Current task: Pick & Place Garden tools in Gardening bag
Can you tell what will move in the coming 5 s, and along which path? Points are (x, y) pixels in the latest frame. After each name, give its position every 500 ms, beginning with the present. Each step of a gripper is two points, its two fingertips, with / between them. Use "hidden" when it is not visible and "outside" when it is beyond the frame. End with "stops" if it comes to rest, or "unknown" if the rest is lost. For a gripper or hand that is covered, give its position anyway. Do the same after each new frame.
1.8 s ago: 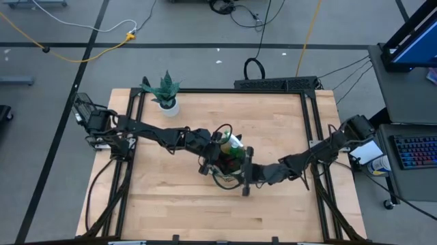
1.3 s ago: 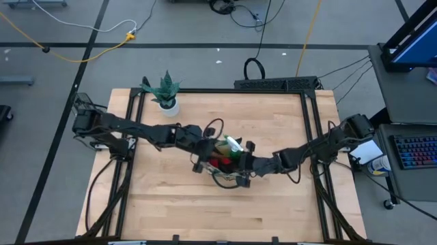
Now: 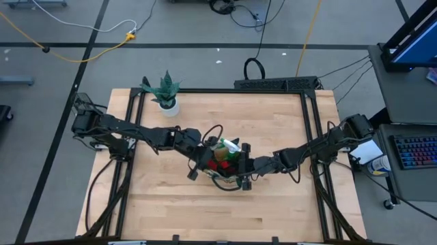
robot's left gripper: (221, 167)/(219, 171) (221, 167)/(219, 171) (224, 157)/(222, 161) (224, 154)/(223, 158) (225, 151)/(225, 155) (225, 151)/(224, 155) (225, 155)/(223, 159) (224, 155)/(223, 159) (223, 152)/(221, 156) (207, 143)/(207, 147) (191, 140)/(190, 141)
robot's right gripper: (227, 171)/(227, 162) (227, 169)/(228, 159) (227, 175)/(226, 167) (223, 176)/(223, 176) (220, 175)/(220, 175) (224, 166)/(224, 166) (226, 171)/(226, 171) (225, 168)/(225, 165) (233, 167)/(232, 162) (241, 163)/(240, 159) (247, 157)/(247, 157)

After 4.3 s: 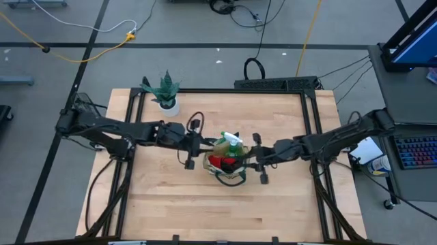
robot's left gripper: (214, 146)/(213, 150) (197, 142)/(197, 143) (181, 134)/(181, 134) (169, 127)/(169, 127) (159, 125)/(159, 125) (152, 124)/(152, 124) (155, 126)/(155, 126) (161, 131)/(162, 131) (166, 134)/(166, 134) (168, 138)/(168, 138) (170, 139)/(170, 140)
robot's right gripper: (238, 165)/(237, 160) (244, 159)/(244, 159) (251, 151)/(251, 151) (258, 141)/(258, 141) (263, 135)/(263, 135) (268, 137)/(268, 137) (273, 138)/(273, 138) (273, 140)/(273, 140) stops

